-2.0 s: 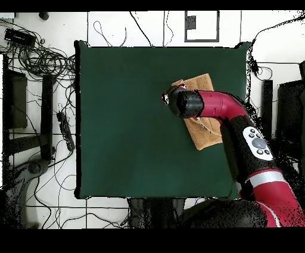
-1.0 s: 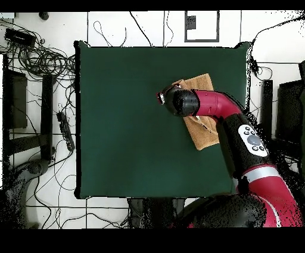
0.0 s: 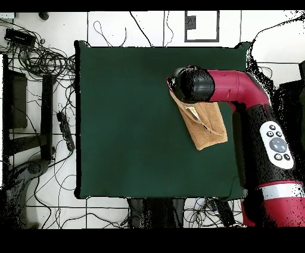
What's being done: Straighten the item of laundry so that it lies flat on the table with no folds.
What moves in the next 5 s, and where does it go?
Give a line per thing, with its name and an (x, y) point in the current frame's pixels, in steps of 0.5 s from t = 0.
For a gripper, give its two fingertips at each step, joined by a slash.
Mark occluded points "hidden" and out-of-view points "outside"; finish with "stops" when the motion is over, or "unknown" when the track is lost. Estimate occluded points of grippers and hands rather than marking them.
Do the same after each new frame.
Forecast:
gripper: (178, 78)/(187, 73) (184, 71)/(194, 66) (181, 76)/(190, 72) (176, 82)/(185, 78) (172, 87)/(180, 83) (171, 86)/(180, 82) (174, 83)/(174, 83) (174, 83)/(174, 83) (174, 83)/(174, 83) (170, 85)/(178, 81) (172, 82)/(180, 78)

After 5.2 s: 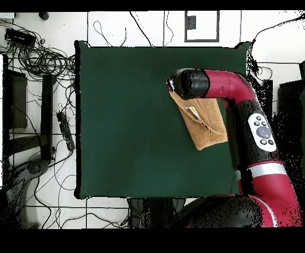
gripper: (172, 82)/(180, 77) (176, 78)/(185, 74) (179, 76)/(187, 72) (179, 77)/(188, 73) (179, 78)/(188, 73) (181, 78)/(190, 74) (185, 79)/(194, 75) (189, 79)/(198, 76) (189, 82)/(198, 78) (185, 88)/(193, 84) (181, 93)/(190, 89)

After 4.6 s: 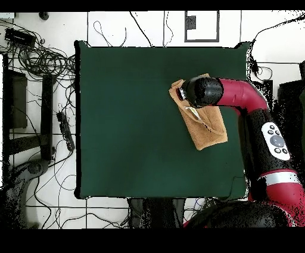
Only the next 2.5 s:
gripper: (183, 90)/(191, 86) (182, 95)/(190, 91) (181, 100)/(189, 96) (181, 99)/(188, 96) (185, 97)/(185, 97) (185, 97)/(185, 97)

